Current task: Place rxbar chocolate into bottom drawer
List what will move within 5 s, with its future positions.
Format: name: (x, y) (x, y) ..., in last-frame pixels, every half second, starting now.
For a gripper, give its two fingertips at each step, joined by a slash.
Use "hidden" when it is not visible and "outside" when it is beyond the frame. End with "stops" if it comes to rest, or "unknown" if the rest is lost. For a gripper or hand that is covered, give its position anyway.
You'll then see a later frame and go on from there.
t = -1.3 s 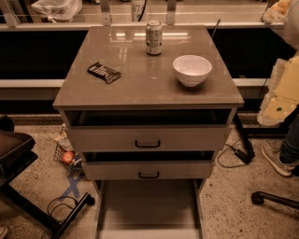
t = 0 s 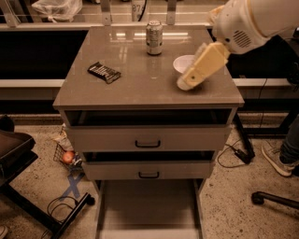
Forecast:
robot gripper: (184, 88)/(180, 84) (162, 78)/(159, 75) (159, 76)/(156, 72) (130, 77)/(128, 73) (108, 75)/(107, 72) (110, 75)/(108, 72) (101, 80)/(100, 77) (88, 87)/(87, 84) (83, 90)/(82, 87) (84, 87)/(84, 84) (90, 76)/(93, 70)

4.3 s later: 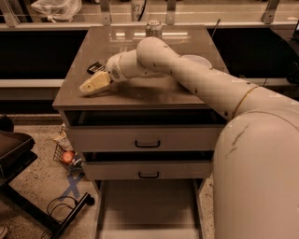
black chocolate bar: (104, 73) (102, 74) (101, 75) (99, 75) (102, 71) (114, 70) (131, 91) (151, 121) (160, 175) (162, 218) (162, 218)
robot gripper: (82, 91)/(81, 88) (88, 80)/(90, 75) (90, 76)/(93, 70) (89, 75)/(93, 70) (93, 71)/(96, 66) (104, 71)/(112, 61) (123, 88)/(129, 79) (144, 114)/(148, 108) (153, 129)/(155, 124) (154, 134)/(156, 130) (154, 134)/(156, 130)

